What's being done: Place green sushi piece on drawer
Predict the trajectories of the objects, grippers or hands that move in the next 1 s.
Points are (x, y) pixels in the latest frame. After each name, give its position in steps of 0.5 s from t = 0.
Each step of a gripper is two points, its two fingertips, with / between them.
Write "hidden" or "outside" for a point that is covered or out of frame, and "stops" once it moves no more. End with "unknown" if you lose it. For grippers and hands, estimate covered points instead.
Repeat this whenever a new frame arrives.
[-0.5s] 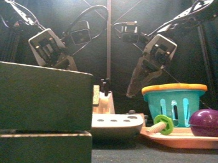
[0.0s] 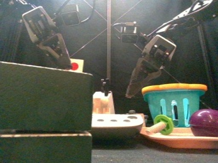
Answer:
left gripper: (71, 68)/(67, 67) (73, 70)/(69, 71) (72, 94)/(68, 95)

